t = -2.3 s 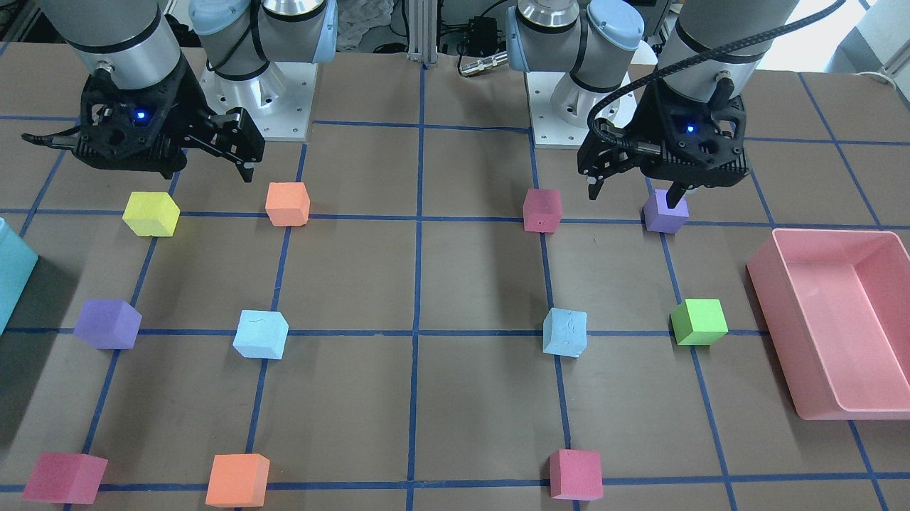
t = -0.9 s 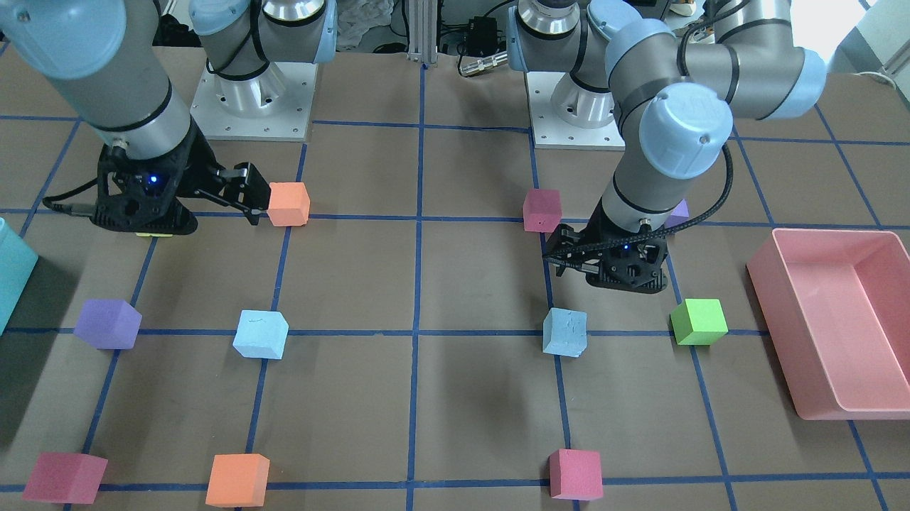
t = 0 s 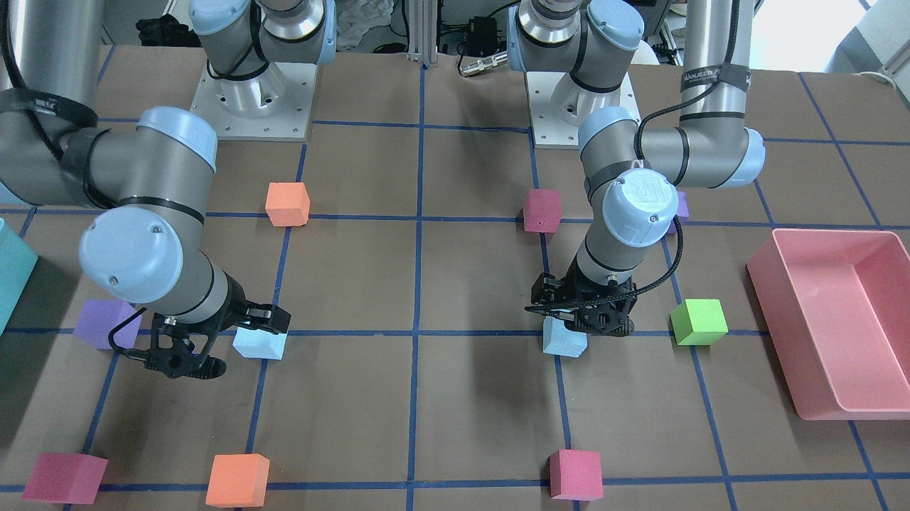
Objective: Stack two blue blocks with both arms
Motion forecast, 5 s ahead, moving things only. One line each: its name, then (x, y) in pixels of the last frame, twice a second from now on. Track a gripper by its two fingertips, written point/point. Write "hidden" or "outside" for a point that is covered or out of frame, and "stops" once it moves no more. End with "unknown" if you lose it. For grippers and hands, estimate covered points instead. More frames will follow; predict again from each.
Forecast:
light blue block: (260, 335) (263, 338) (267, 342) (291, 355) (345, 384) (395, 411) (407, 415) (415, 417) (415, 417) hidden hidden
light blue block: (564, 332) (564, 333) (564, 333) (566, 335) (569, 337) (572, 341) (577, 364) (574, 386) (559, 406) (510, 406) (460, 405)
robot's left gripper: (596, 319)/(545, 314) (591, 327)/(541, 322) (583, 333)/(547, 329) (579, 334)/(552, 331) (582, 335)/(554, 332) (592, 341)/(562, 338) (600, 359)/(569, 355) (599, 384)/(566, 379) (577, 397)/(544, 393) (558, 396)/(525, 395) (492, 398)/(458, 400)
robot's right gripper: (276, 327)/(220, 317) (286, 336)/(234, 326) (278, 342)/(245, 336) (310, 355)/(274, 351) (382, 387)/(346, 387) (419, 411)/(385, 410) (423, 415)/(390, 413) (425, 420)/(391, 419) (434, 420)/(378, 417) (377, 402)/(313, 396) (296, 332)/(228, 330)

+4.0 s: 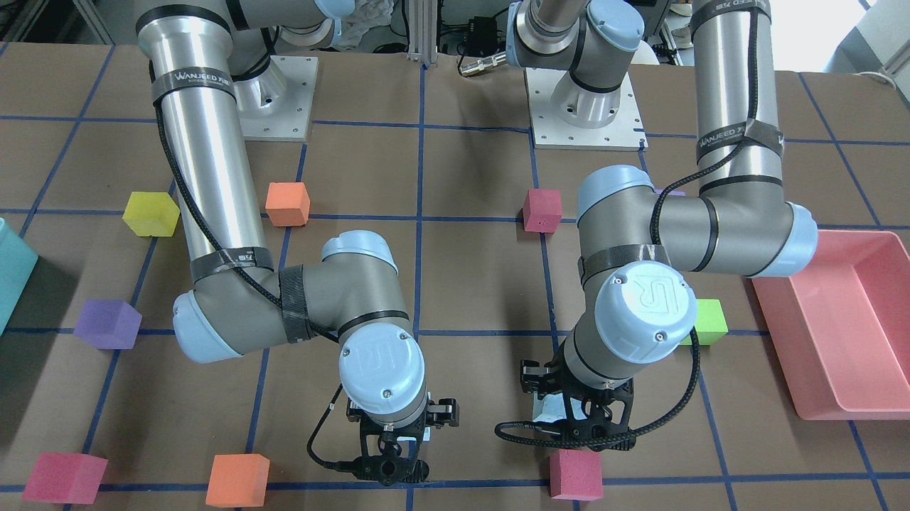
light blue block: (557, 407) (507, 406) (456, 404) (410, 403) (406, 403) (403, 403) (407, 405) stops
robot's left gripper: (576, 397)/(542, 394) (555, 396)/(522, 395) (486, 398)/(453, 400) (432, 397)/(399, 400) (421, 398)/(388, 401) (421, 399)/(389, 402) (429, 404)/(396, 406) (431, 404)/(398, 407) (430, 404)/(397, 407) (443, 401)/(384, 406) (445, 400)/(386, 405)
robot's right gripper: (433, 419)/(376, 416) (369, 400)/(305, 394) (292, 323)/(224, 321) (261, 224)/(193, 221) (258, 209)/(190, 206) (257, 195)/(189, 191) (258, 178)/(190, 174) (268, 176)/(202, 173) (266, 172)/(200, 169) stops

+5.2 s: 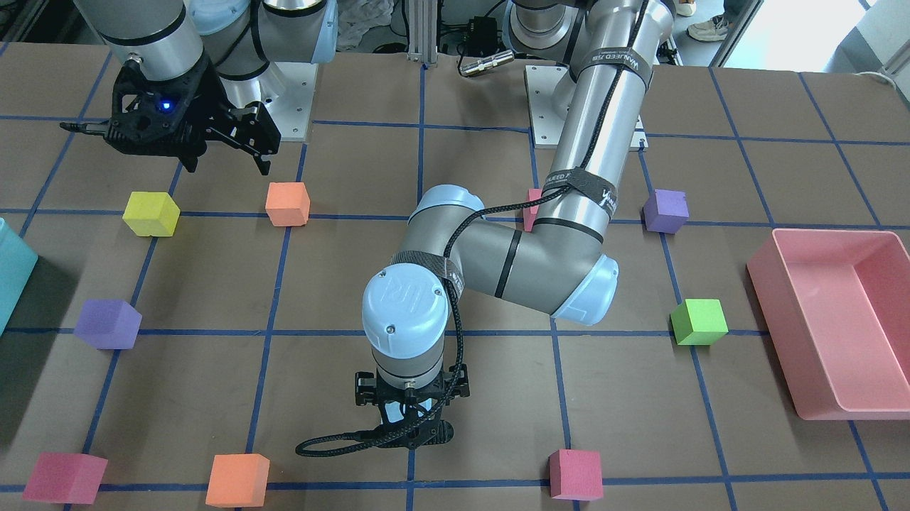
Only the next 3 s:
robot's left gripper: (447, 401)/(388, 406) (452, 401)/(394, 407) (444, 396)/(385, 402) (454, 385)/(392, 392) (520, 343)/(452, 348) (611, 259)/(539, 258) (620, 203)/(552, 201)

